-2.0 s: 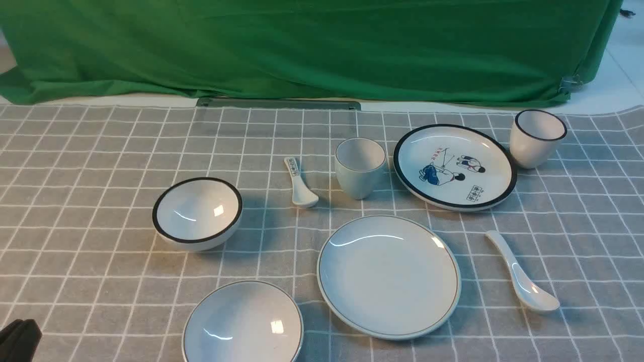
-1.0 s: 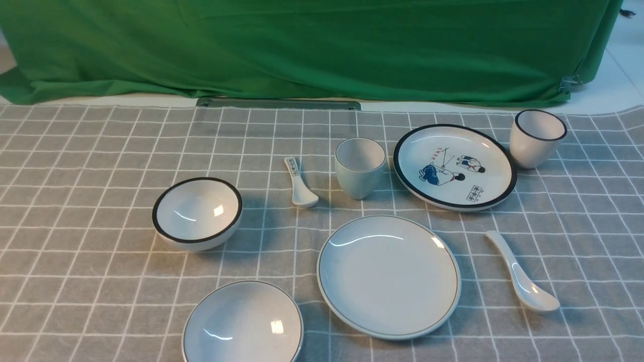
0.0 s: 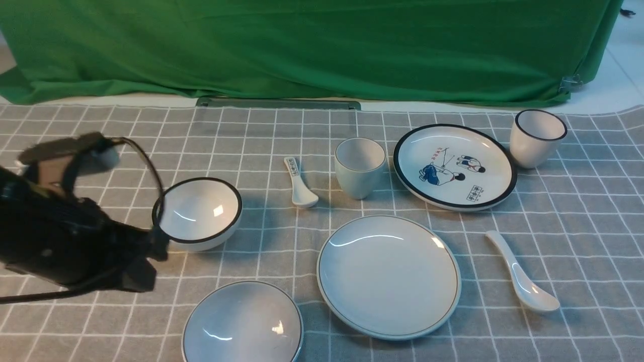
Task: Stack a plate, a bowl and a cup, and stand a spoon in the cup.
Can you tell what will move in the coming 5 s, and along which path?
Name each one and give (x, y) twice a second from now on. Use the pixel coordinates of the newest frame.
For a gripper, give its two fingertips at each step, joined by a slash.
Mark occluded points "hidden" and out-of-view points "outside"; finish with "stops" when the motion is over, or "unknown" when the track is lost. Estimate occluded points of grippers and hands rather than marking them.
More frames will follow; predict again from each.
pale thin-rimmed bowl: (243, 327) (243, 327) (247, 326) (364, 233) (388, 262) stops
pale thin-rimmed cup: (359, 168) (359, 168) (359, 168) (359, 168) (359, 168) (359, 168) (359, 168) (367, 162) (399, 210) (388, 242) (388, 248)
robot's left gripper: (139, 258)/(139, 258) (183, 268)/(198, 271) (197, 299)/(205, 301) (312, 198)/(313, 199) (342, 228)/(345, 229) (320, 109)/(358, 114) (318, 134)/(351, 135) (329, 101)/(331, 101) (366, 190)/(368, 191) (359, 201)/(364, 203) (357, 158)/(376, 166)
robot's right gripper: outside outside outside outside outside outside outside outside outside (643, 226)/outside (609, 205)/(613, 204)

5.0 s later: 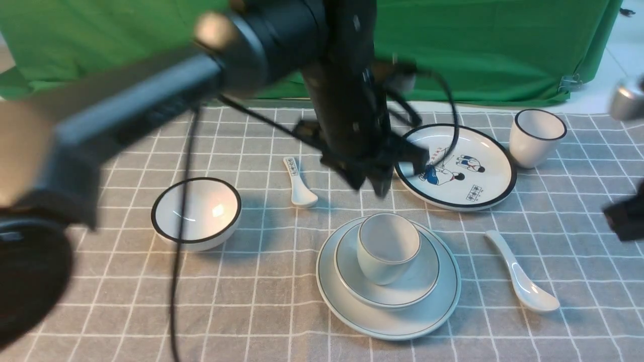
long plain white spoon: (522, 275) (522, 275) (522, 275) (496, 194) (402, 184) (384, 207) (387, 219) (378, 224) stops
robot's left gripper: (357, 158)/(376, 166) (281, 109)/(282, 109) (187, 125)/(188, 125) (183, 121)/(184, 121) (197, 101)/(198, 101) (196, 100)/(197, 100) (208, 83)/(209, 84) (186, 73)/(187, 74) (4, 133)/(5, 133) outside outside
robot's right gripper: (609, 205)/(613, 204) (500, 205)/(527, 198) (477, 240)/(501, 234) (480, 162)/(493, 158) (372, 111)/(386, 104) (362, 157)/(376, 149) (373, 177)/(391, 166) (421, 196)/(437, 185) outside outside outside

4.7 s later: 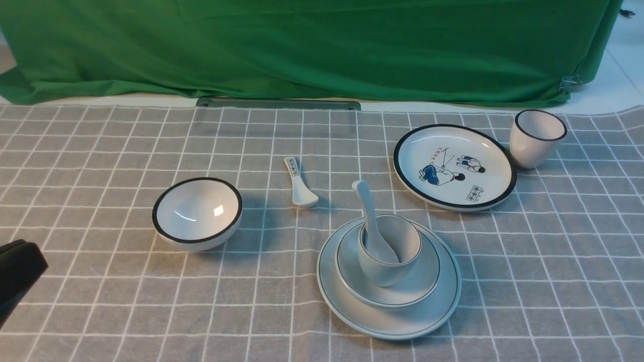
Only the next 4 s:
robot's left gripper: outside (21, 244)/(22, 245) outside (3, 312)/(5, 312) stops

